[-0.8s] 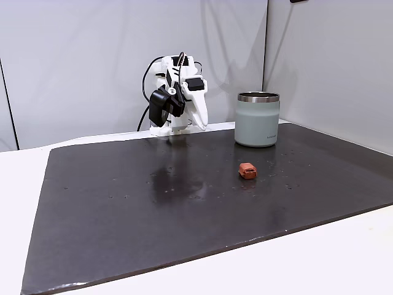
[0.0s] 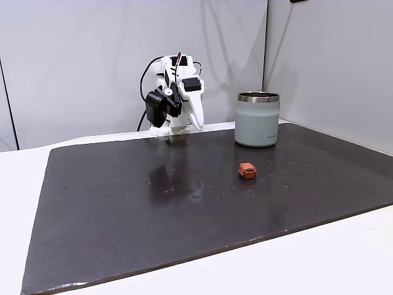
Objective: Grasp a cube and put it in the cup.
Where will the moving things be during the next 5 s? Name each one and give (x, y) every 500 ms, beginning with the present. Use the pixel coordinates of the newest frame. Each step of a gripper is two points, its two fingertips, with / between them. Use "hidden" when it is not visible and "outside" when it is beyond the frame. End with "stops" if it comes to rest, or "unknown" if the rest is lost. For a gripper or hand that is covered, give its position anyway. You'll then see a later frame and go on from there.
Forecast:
white robot gripper: (199, 128)/(201, 129) (214, 107)/(216, 108) (225, 99)/(227, 100) (232, 110)/(234, 112) (239, 122)/(241, 124) (238, 127)/(239, 128) (235, 128)/(237, 129) (235, 130)/(247, 133) (235, 147)/(248, 153) (235, 161)/(249, 168) (235, 169)/(250, 177)

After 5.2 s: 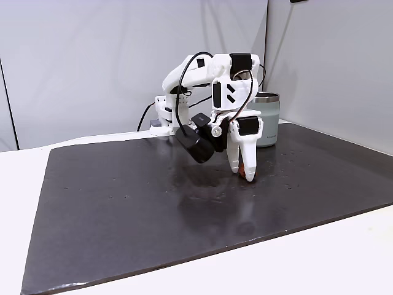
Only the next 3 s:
small red-brown cube: (247, 171) (247, 171) (244, 170) (244, 149) (244, 66) (258, 69) (258, 76)
white robot gripper: (235, 172)/(250, 181) (240, 172)/(255, 180) (240, 171)/(251, 177) (241, 151)/(252, 157) (239, 66)/(252, 67) (255, 69)/(267, 70) (253, 77)/(266, 78)

